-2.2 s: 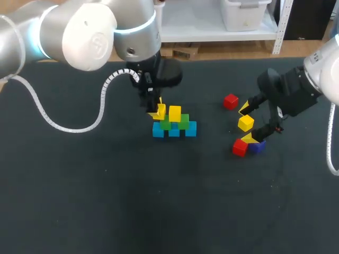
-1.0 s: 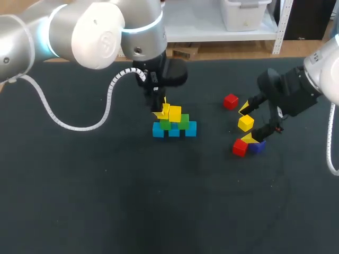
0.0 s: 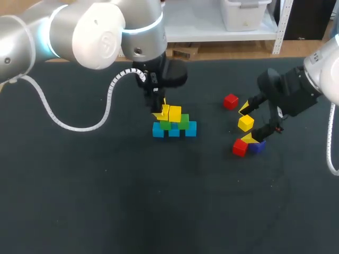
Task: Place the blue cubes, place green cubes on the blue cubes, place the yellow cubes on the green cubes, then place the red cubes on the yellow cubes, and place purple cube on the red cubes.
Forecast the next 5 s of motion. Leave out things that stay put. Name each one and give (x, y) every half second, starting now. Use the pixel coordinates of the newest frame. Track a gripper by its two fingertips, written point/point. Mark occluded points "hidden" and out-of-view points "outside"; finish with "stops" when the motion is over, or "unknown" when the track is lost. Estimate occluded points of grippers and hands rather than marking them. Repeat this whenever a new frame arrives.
robot's left gripper: (162, 107)/(160, 114) (162, 107)/(160, 115) (163, 104)/(159, 119) (157, 98)/(153, 114) (147, 113)/(147, 113) (150, 114)/(150, 115) (152, 115)/(152, 115) (152, 115)/(152, 115) (148, 108)/(148, 109) (128, 96)/(124, 117) (122, 96)/(117, 125)

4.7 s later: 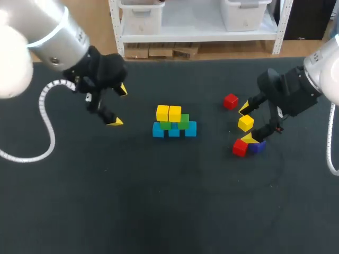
yellow cube: (246, 123) (246, 123) (246, 123) (246, 123) (246, 123) (246, 123) (246, 123) (246, 120) (238, 104) (226, 104) (209, 106)
robot's right gripper: (244, 140)/(242, 114) (244, 140)/(242, 114) (259, 132)/(249, 104) (266, 123)/(245, 100) (262, 124)/(240, 103) (260, 129)/(240, 109) (256, 130)/(241, 115) (250, 123)/(243, 117) (240, 105)/(236, 98) (228, 106)/(227, 98) (208, 109)/(208, 100)

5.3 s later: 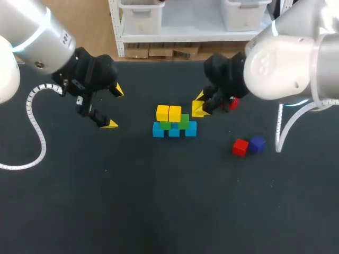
yellow cube: (198, 108) (194, 110) (190, 112) (187, 113) stops
robot's right gripper: (198, 112)/(199, 103) (191, 115)/(191, 107) (189, 116)/(189, 108) (187, 116)/(188, 107) (187, 116)/(187, 108) (187, 116)/(187, 108) (186, 117)/(187, 107) (189, 118)/(192, 95) (222, 110)/(230, 89) (231, 113)/(246, 94) (229, 113)/(246, 97)

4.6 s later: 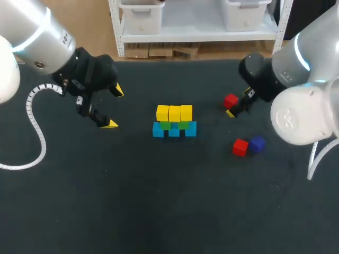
red cube: (231, 102) (231, 102) (231, 102) (231, 101) (230, 100) (228, 92) (222, 85) (206, 87) (188, 94) (175, 102) (171, 104)
robot's right gripper: (231, 114)/(247, 96) (229, 112)/(246, 96) (229, 111)/(246, 96) (231, 107)/(238, 102) (232, 104)/(237, 99) (232, 97)/(235, 90) (229, 87)/(229, 79) (211, 90)/(210, 82) (190, 99)/(190, 92) (180, 105)/(179, 98) (176, 107)/(176, 100)

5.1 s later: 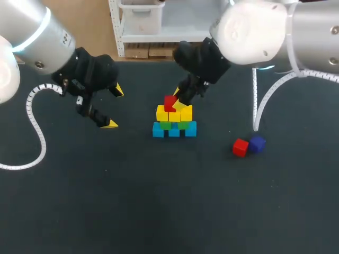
robot's right gripper: (176, 107)/(176, 100) (175, 108)/(175, 101) (174, 108)/(174, 101) (174, 108)/(174, 101) (174, 108)/(174, 101) (174, 108)/(174, 100) (174, 110)/(174, 96) (191, 100)/(192, 80) (229, 121)/(231, 101) (238, 149)/(243, 125) (246, 158)/(251, 132)

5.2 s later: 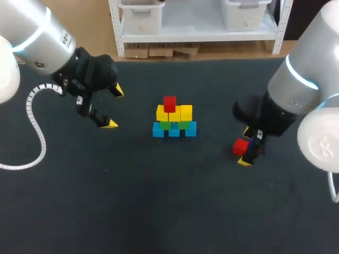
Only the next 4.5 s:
red cube: (240, 148) (240, 148) (239, 149) (237, 150) (235, 151) stops
robot's right gripper: (243, 162)/(248, 137) (240, 166)/(245, 141) (244, 166)/(249, 142) (244, 162)/(248, 146) (245, 153)/(245, 151) (244, 150)/(244, 141) (261, 152)/(249, 126) (258, 156)/(240, 130) (251, 155)/(231, 132) (244, 153)/(228, 138)

